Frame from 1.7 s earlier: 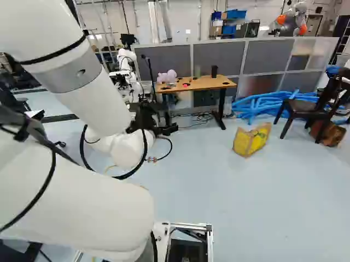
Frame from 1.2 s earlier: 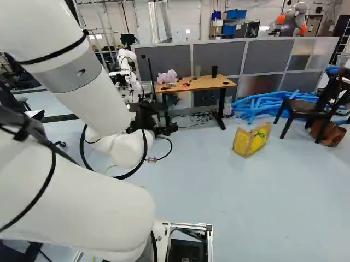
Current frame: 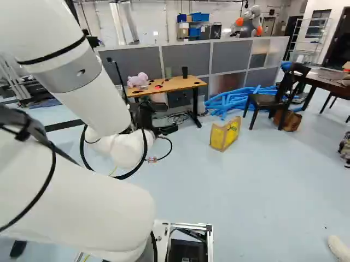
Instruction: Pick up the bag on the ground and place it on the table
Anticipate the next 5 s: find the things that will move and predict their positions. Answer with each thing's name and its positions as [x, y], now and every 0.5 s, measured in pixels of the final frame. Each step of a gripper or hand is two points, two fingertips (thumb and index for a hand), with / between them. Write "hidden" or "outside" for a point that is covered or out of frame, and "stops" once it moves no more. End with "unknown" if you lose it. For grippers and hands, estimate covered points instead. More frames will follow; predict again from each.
yellow and brown shopping bag: [225, 134] [214, 136] [203, 137] [199, 140] [196, 144] [193, 150] [189, 156] [186, 163] [182, 172] [178, 182] [173, 192]
human hand: outside outside [341, 221]/[344, 206] [345, 234]/[347, 218] outside outside outside outside outside outside outside

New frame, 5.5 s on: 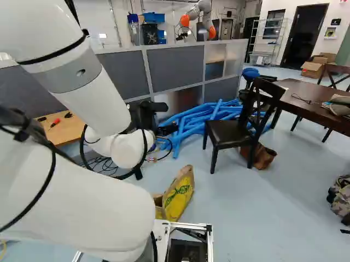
black robot gripper: [178, 128]/[157, 124] [178, 127]/[157, 124] [179, 128]/[158, 125] [179, 132]/[160, 128] [179, 137]/[160, 133] [178, 141]/[160, 137] [178, 146]/[160, 141] [178, 152]/[161, 146] [179, 158]/[162, 152] [179, 163]/[163, 157] [180, 168]/[164, 162]

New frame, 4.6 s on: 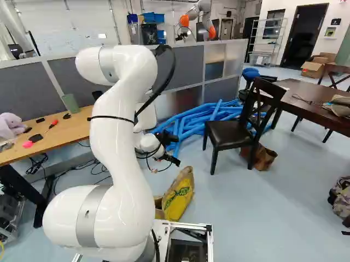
black robot gripper: [179, 164]/[163, 158] [180, 169]/[164, 163] [180, 174]/[165, 168] [180, 179]/[165, 172] [180, 183]/[165, 177] [178, 189]/[164, 183] [177, 195]/[163, 189] [176, 197]/[163, 191] [172, 196]/[166, 193] stops

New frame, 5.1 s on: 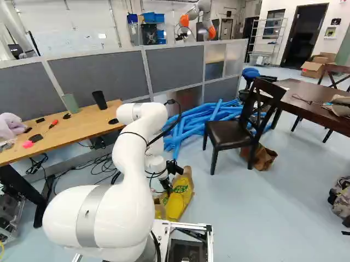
yellow and brown shopping bag: [171, 199] [171, 198] [171, 196] [170, 193] [169, 191] [168, 189] [167, 186] [165, 184] [163, 182] [162, 181] [160, 179]
black robot gripper: [170, 195]/[168, 194] [170, 194]/[168, 193] [169, 192]/[167, 191] [169, 190]/[167, 189] [168, 187]/[166, 186] [167, 184]/[165, 182] [166, 181]/[164, 180] [165, 178]/[163, 177] [163, 176]/[161, 174] [162, 173]/[160, 172] [161, 169]/[159, 168]

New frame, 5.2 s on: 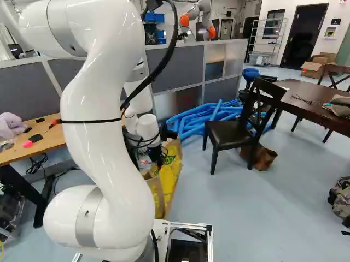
yellow and brown shopping bag: [160, 179] [157, 175] [156, 171] [154, 165] [152, 157] [151, 152] [150, 148] [148, 143] [146, 139] [144, 134] [142, 129]
black robot gripper: [161, 168]/[159, 167] [160, 164]/[158, 163] [160, 159]/[157, 158] [160, 153]/[157, 152] [160, 146]/[157, 145] [159, 140]/[157, 139] [158, 134]/[156, 133] [157, 127]/[155, 125] [156, 119]/[154, 118] [155, 112]/[152, 111] [154, 104]/[151, 103]

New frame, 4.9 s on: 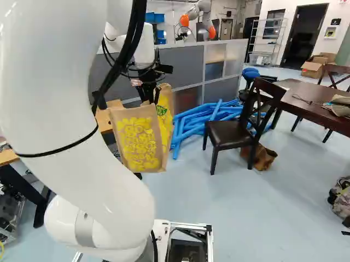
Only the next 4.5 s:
yellow and brown shopping bag: [143, 130] [141, 123] [139, 116] [136, 109] [133, 103] [129, 96] [125, 89] [124, 86] stops
black robot gripper: [154, 105]/[151, 104] [153, 97]/[150, 96] [152, 88]/[148, 87] [151, 79]/[147, 78] [148, 71]/[144, 70] [144, 62]/[140, 61] [139, 53]/[135, 52] [137, 49]/[133, 48] stops

